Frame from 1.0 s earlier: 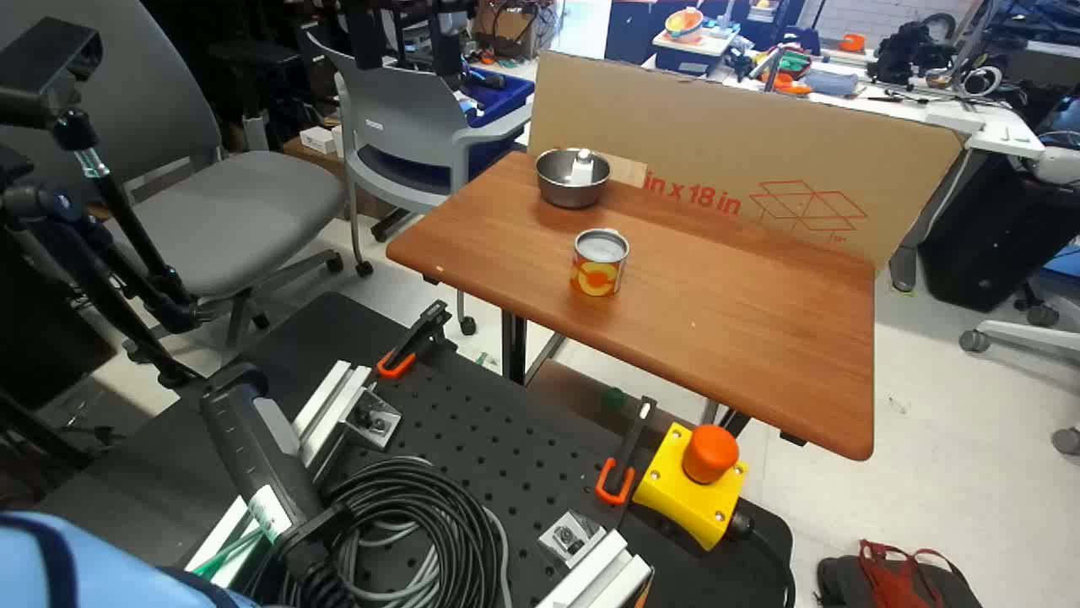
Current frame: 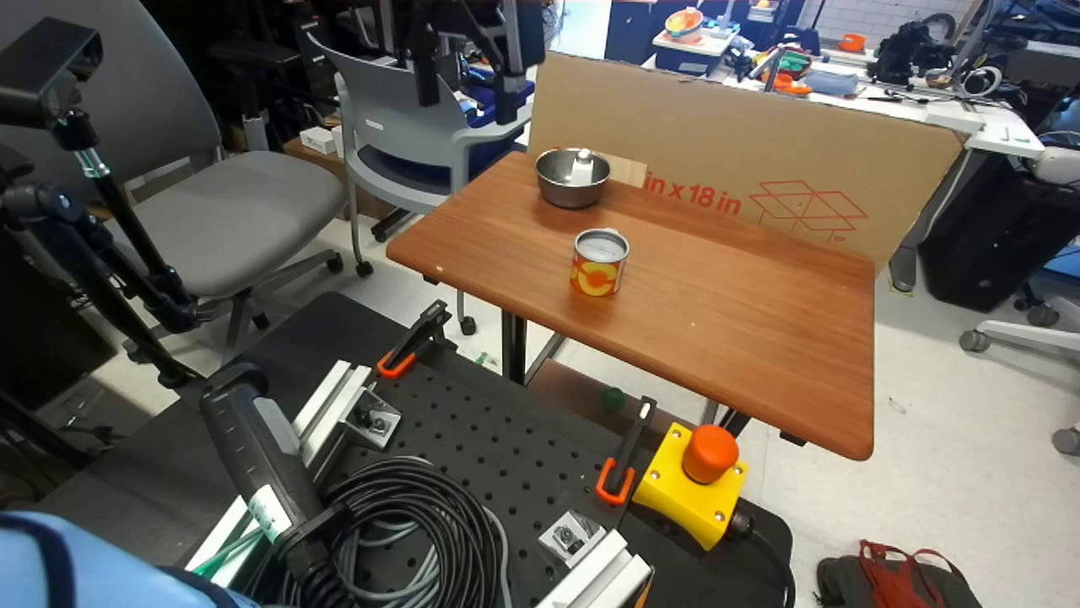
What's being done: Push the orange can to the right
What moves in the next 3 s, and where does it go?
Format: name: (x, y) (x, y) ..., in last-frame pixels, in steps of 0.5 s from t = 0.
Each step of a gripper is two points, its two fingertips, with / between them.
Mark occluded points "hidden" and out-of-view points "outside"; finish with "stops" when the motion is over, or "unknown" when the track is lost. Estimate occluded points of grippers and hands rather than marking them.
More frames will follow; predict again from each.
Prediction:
orange can: (599, 262) (599, 262) (599, 262) (599, 262) (599, 262) (680, 295) (730, 318)
black robot gripper: (429, 105)/(506, 122) (470, 174)/(540, 201) (471, 212)/(537, 236) (466, 229)/(530, 254) (474, 235)/(540, 260) (553, 268)/(614, 300) (601, 281)/(660, 315)

